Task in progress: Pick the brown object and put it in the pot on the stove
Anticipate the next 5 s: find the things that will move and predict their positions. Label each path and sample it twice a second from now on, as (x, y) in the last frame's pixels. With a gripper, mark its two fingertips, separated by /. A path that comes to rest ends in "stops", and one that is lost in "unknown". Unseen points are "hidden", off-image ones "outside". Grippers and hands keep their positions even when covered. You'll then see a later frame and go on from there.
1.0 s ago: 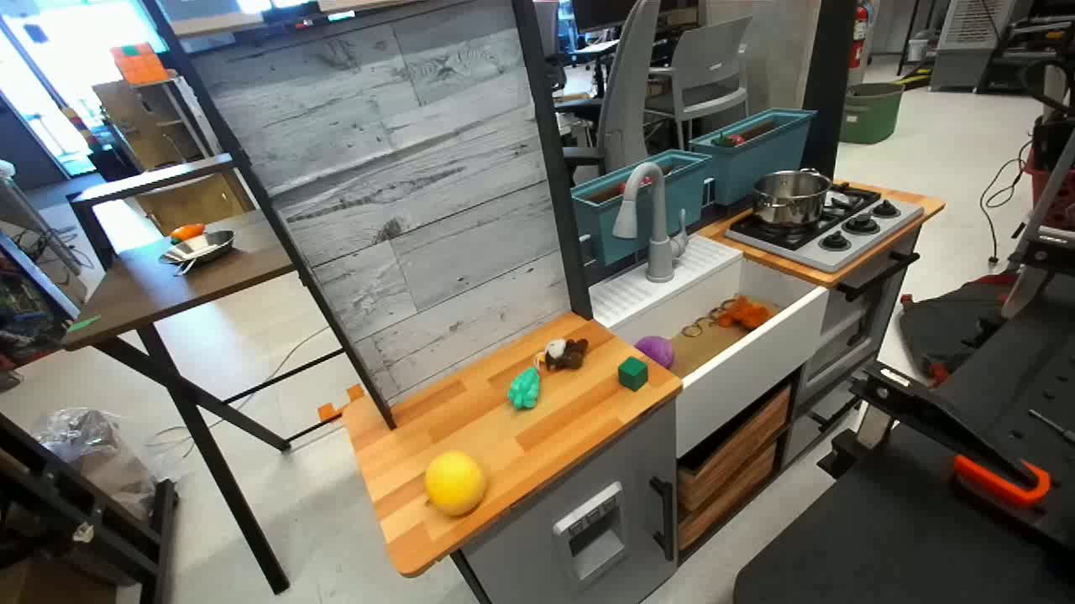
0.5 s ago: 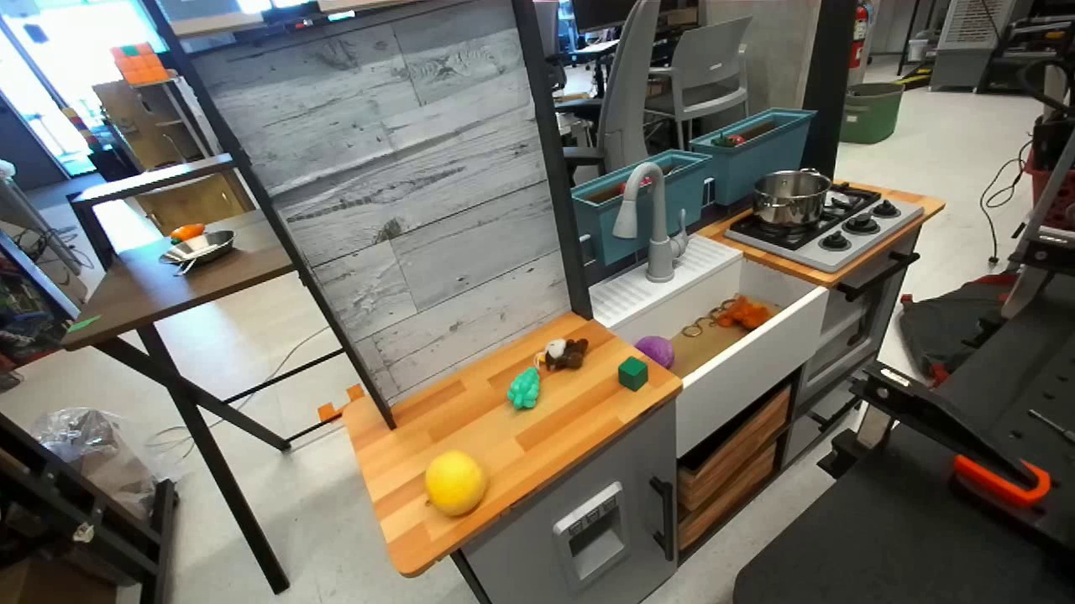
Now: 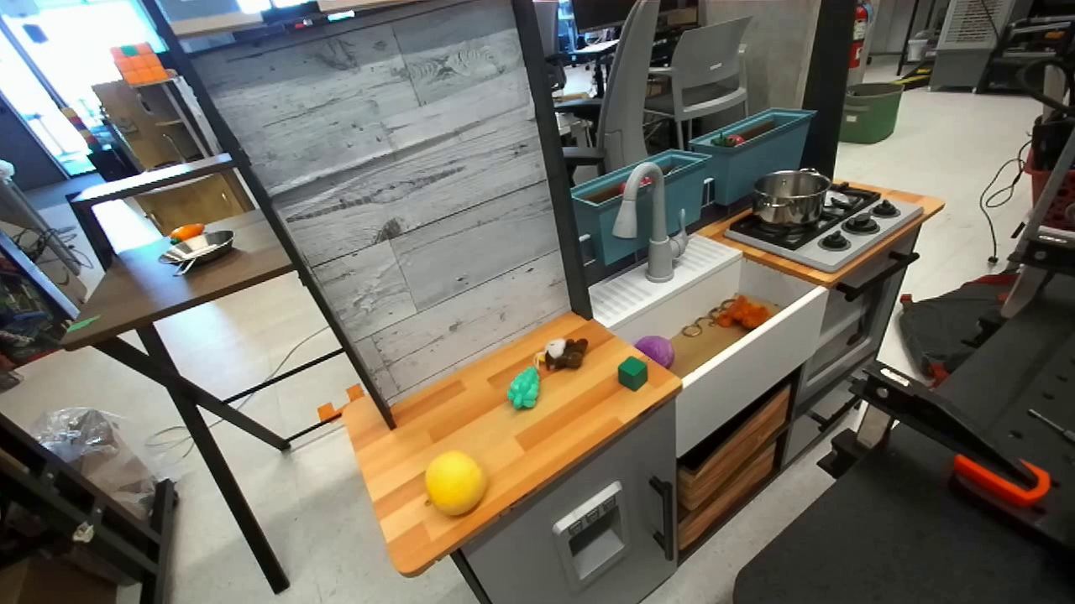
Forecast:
orange-brown plush toy: (746, 312) (746, 312) (746, 312) (746, 312) (746, 312) (746, 312) (748, 312) (748, 305) (740, 280) (747, 233) (783, 163)
gripper: outside outside (939, 68)/(865, 96) (828, 178)/(772, 201) (790, 241)/(744, 263) (773, 280)/(731, 300) (775, 307)/(737, 328) (763, 308)/(750, 318) (753, 286)/(749, 290) (761, 240)/(756, 244) (800, 165)/(793, 169)

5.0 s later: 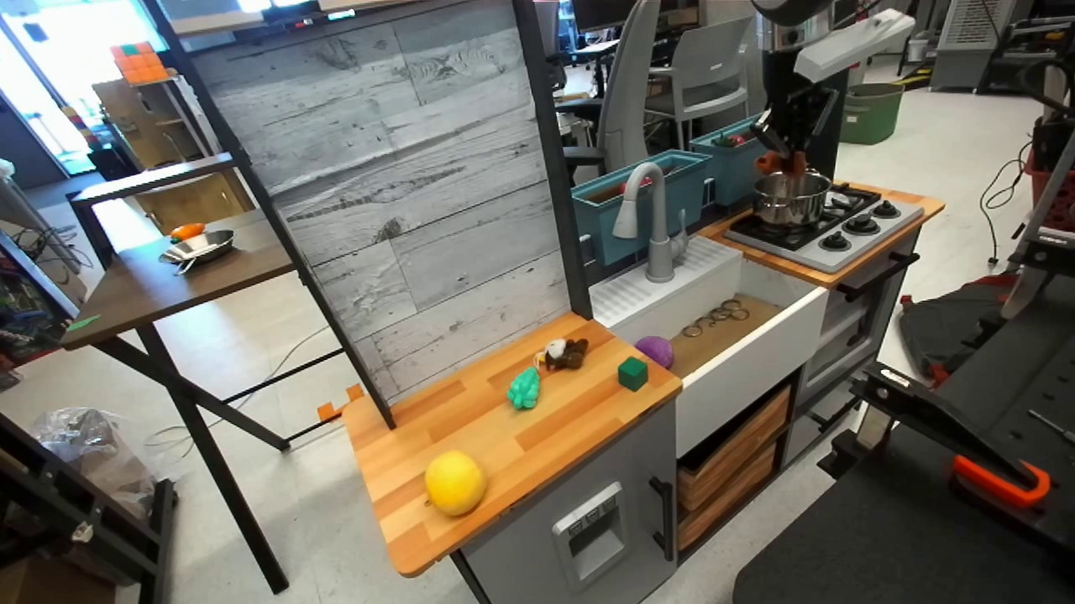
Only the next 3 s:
orange-brown plush toy: (783, 163) (821, 155) (813, 169) (805, 173) (789, 193) stops
gripper: (800, 165)/(793, 169) (843, 149)/(836, 153) (832, 173)/(824, 176) (825, 173)/(811, 178) (829, 165)/(787, 180) stops

